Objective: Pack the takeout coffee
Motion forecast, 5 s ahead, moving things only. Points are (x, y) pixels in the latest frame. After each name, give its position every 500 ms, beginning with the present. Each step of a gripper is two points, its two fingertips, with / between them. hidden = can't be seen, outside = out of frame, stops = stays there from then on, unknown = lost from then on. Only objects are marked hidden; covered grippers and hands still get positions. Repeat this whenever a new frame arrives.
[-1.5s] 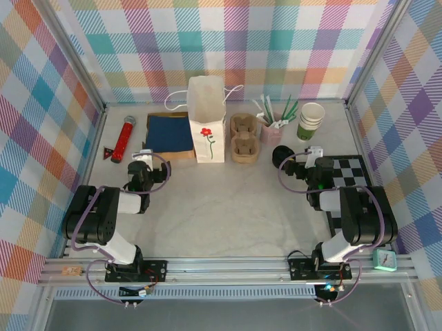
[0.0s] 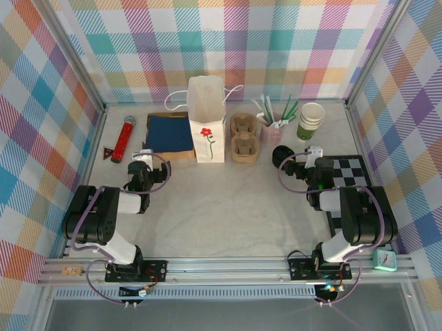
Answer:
robot's left gripper: (142, 163)/(164, 162) (132, 150)/(157, 144) (137, 143)/(157, 134) (146, 156)/(166, 148) (166, 174)/(186, 171) (167, 177)/(187, 173) (166, 177)/(186, 173) (164, 177)/(185, 173) stops
robot's right gripper: (290, 159)/(313, 158) (307, 142)/(331, 148) (306, 147)/(330, 155) (308, 133)/(334, 141) (314, 115)/(334, 125) (323, 109)/(335, 116) (320, 114)/(330, 119) (320, 116)/(327, 120) (322, 117)/(325, 119) (323, 117)/(324, 117) (324, 113)/(324, 113)

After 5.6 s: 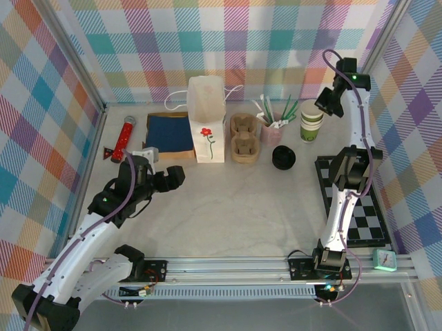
green paper cup: (312, 114) (316, 108) (319, 99) (320, 94) (307, 107) (287, 131) (268, 157) (256, 175) (252, 183) (248, 187) (247, 188)
robot's left gripper: (159, 174)/(181, 171) (159, 172)/(180, 168) (158, 171)/(179, 168) (155, 171)/(177, 168) (158, 173)/(179, 170) (162, 179)/(181, 177) (164, 179)/(183, 176) (165, 179)/(183, 176) (167, 178)/(185, 175) stops
robot's right gripper: (325, 111)/(325, 111) (329, 105)/(329, 105) (336, 98)/(336, 98) (339, 90)/(339, 90) (330, 98)/(330, 98) (303, 127)/(303, 127) (282, 151)/(282, 151) (269, 168)/(269, 168) (267, 175)/(267, 175) (262, 181)/(262, 181) (261, 183)/(261, 183)

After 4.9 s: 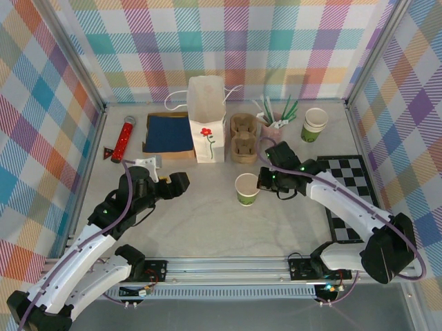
robot's right gripper: (261, 183)/(261, 183) (259, 181)/(259, 181) (259, 182)/(261, 183) (260, 181)/(270, 183) (269, 158)/(284, 158) (270, 155)/(283, 154) (270, 155)/(280, 155) stops

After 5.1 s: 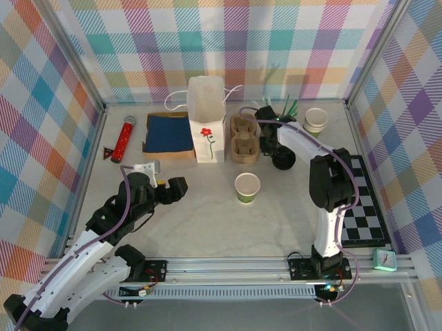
black cup lid: (284, 157) (285, 155) (287, 153) (290, 151) (287, 143) (266, 133) (247, 114) (247, 97) (241, 99) (235, 96) (231, 96)
robot's left gripper: (166, 182)/(184, 180) (165, 182)/(184, 180) (165, 182)/(183, 180) (163, 183)/(182, 180) (163, 183)/(182, 180) (171, 177)/(188, 175) (185, 157)/(198, 155) (205, 128)/(209, 127) (230, 116)/(226, 115) (229, 107)/(219, 108) (228, 106)/(215, 108)
robot's right gripper: (273, 152)/(278, 152) (274, 153)/(277, 153) (277, 152)/(278, 152) (279, 150)/(281, 150) (278, 140)/(281, 141) (259, 131)/(261, 132) (249, 109)/(250, 110) (252, 93)/(251, 94) (249, 94)/(247, 95) (244, 92)/(242, 93) (237, 92)/(235, 93)

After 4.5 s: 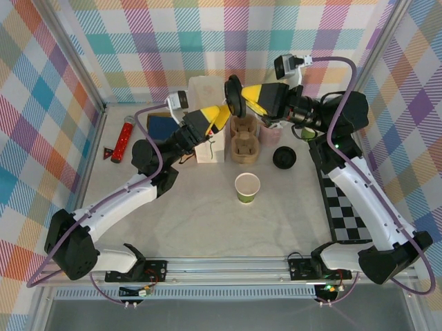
black cup lid: (235, 96) (231, 96) (227, 96) (226, 95) (228, 96) (231, 98) (233, 100) (235, 103) (237, 111) (239, 133) (240, 150)
robot's left gripper: (229, 107)/(219, 108) (228, 106)/(215, 108) (227, 105)/(218, 106) (225, 104)/(219, 105) (223, 104)/(219, 104) (223, 105)/(220, 105) (223, 106)/(220, 106) (224, 107)/(221, 107) (226, 112)/(224, 112) (229, 136)/(229, 134) (226, 155)/(227, 154)
robot's right gripper: (244, 92)/(242, 93) (237, 92)/(235, 93) (237, 91)/(235, 91) (238, 91)/(236, 92) (242, 92)/(239, 94) (247, 97)/(245, 99) (250, 101)/(249, 103) (252, 103)/(252, 106) (276, 114)/(281, 119) (294, 123)/(302, 128) (297, 125)/(305, 130)

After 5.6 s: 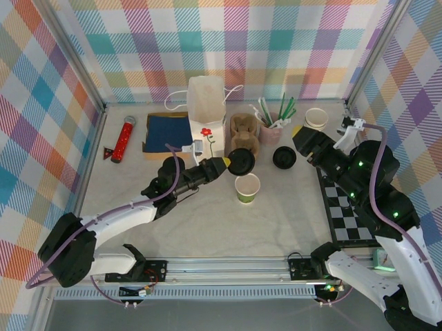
black cup lid: (241, 161) (244, 170) (246, 174) (247, 177) (247, 183) stops
robot's left gripper: (228, 162)/(229, 161) (231, 170)/(233, 169) (232, 174)/(235, 173) (234, 176)/(237, 175) (234, 177)/(237, 176) (235, 173)/(237, 172) (209, 160)/(215, 156) (183, 170)/(188, 163) (180, 173)/(186, 166) stops
robot's right gripper: (295, 128)/(303, 133) (297, 130)/(306, 135) (299, 130)/(307, 135) (299, 130)/(308, 136) (302, 131)/(310, 137) (271, 143)/(287, 148) (244, 168)/(260, 165) (231, 185)/(247, 180) (232, 184)/(244, 180) (234, 184)/(242, 182) (236, 184)/(239, 183)

